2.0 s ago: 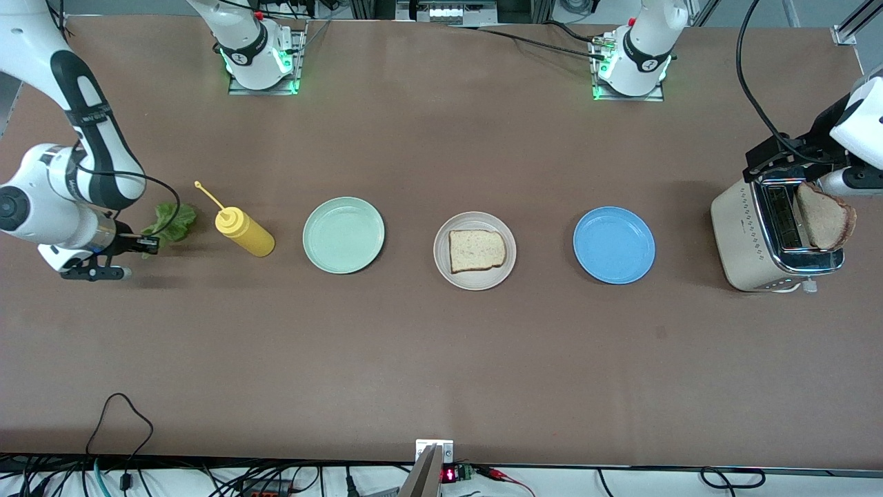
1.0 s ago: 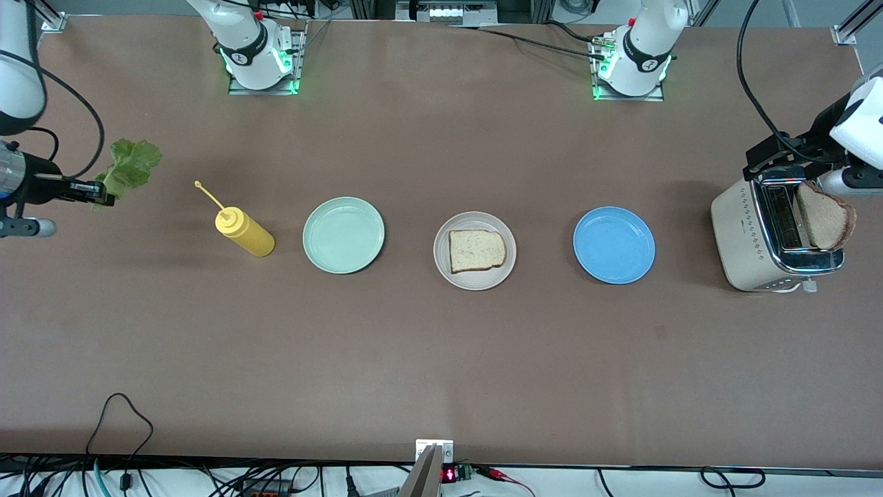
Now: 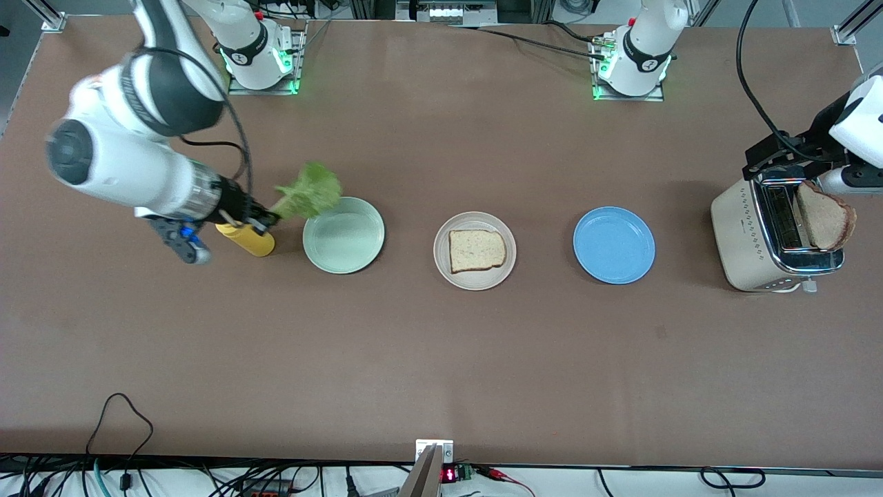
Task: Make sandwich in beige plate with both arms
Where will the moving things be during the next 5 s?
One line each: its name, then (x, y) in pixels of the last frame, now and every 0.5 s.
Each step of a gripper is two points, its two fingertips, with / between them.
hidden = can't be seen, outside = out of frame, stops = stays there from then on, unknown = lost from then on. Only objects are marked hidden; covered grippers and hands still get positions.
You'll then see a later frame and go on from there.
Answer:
green lettuce leaf: (309, 192) (406, 222) (451, 233) (486, 243) (480, 250) stops
robot's left gripper: (747, 175)/(803, 175) (745, 175)/(801, 175) (745, 175)/(801, 175) (745, 175)/(801, 175) (745, 175)/(801, 175) (745, 175)/(801, 175) (745, 175)/(801, 175) (740, 181)/(795, 181) (728, 194)/(782, 194) (793, 201)/(847, 193) (845, 209)/outside
robot's right gripper: (276, 220)/(277, 221) (367, 237)/(368, 238) (430, 249)/(431, 251) (456, 248)/(457, 249) (446, 249)/(452, 268) (409, 239)/(423, 273) (303, 223)/(329, 253) (168, 203)/(205, 219) (32, 169)/(82, 176) (34, 162)/(90, 166) (47, 174)/(105, 177)

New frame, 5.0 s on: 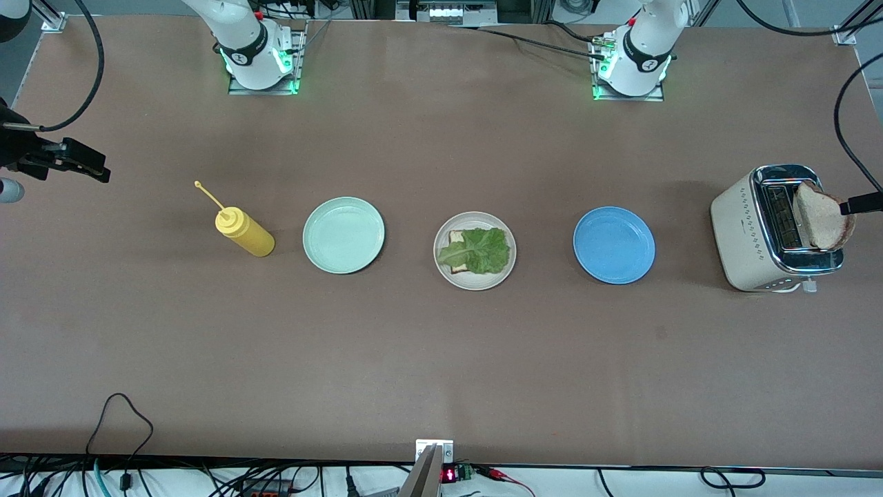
bread slice with brown crust: (824, 217) (824, 217) (824, 217) (821, 215) (835, 193) (746, 194) (660, 197) (598, 217) (536, 237) (484, 253) (484, 249)
robot's left gripper: (844, 210)/outside (828, 211)/(872, 207) (818, 214)/(846, 212) (825, 214)/(831, 213) (861, 186)/(866, 186) (798, 174)/(803, 175) (666, 190)/(670, 192) (557, 221)/(560, 223) (505, 246)/(508, 247) (494, 246)/(496, 247) (495, 244)/(497, 244)

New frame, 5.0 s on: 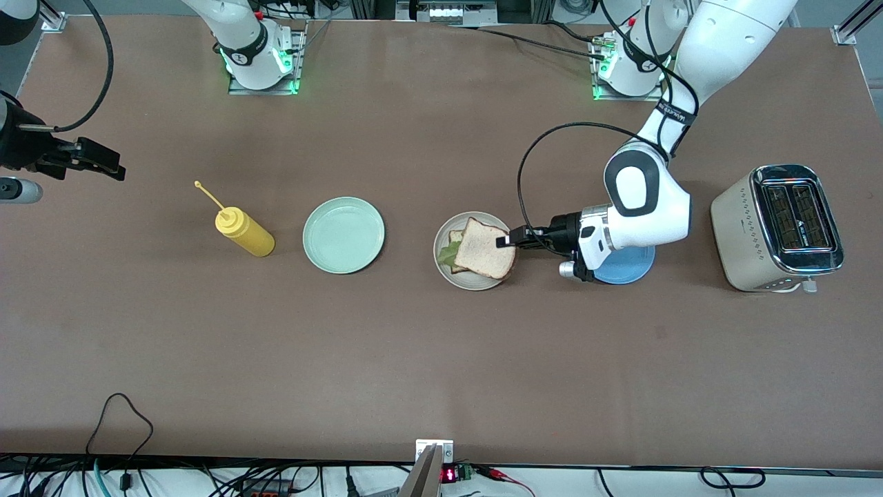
robot's left gripper: (495, 243)/(497, 244) (489, 245)/(490, 246) (488, 246)/(490, 247) (486, 245)/(494, 249) (489, 239)/(505, 249) (499, 210)/(516, 224) (551, 214)/(572, 232) (634, 219)/(664, 237) (720, 230)/(767, 238) (758, 193)/(813, 193) (760, 165)/(815, 164)

